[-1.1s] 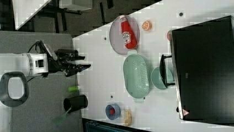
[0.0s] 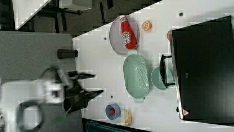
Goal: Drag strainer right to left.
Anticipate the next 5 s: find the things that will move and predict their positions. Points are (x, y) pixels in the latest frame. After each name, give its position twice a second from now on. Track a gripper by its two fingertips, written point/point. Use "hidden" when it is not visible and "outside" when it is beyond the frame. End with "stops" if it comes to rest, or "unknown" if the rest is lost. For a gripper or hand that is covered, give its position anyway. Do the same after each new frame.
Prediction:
green oval strainer: (136, 76) (136, 76) (136, 77) (136, 78) (136, 76) (131, 77) (123, 78) (114, 79) (109, 79) (104, 78) (100, 78)
black robot gripper: (96, 75)/(104, 91) (117, 71)/(123, 86) (130, 68)/(134, 83) (140, 75)/(142, 88) (139, 72)/(140, 87) (133, 72)/(134, 86) (124, 73)/(125, 86) (115, 74)/(117, 86) (110, 75)/(111, 86) (105, 75)/(106, 86) (99, 75)/(101, 86)

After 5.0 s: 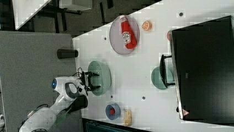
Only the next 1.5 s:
black robot gripper: (99, 75)/(101, 86) (99, 75)/(100, 87) (93, 75)/(95, 87) (85, 74)/(88, 86)

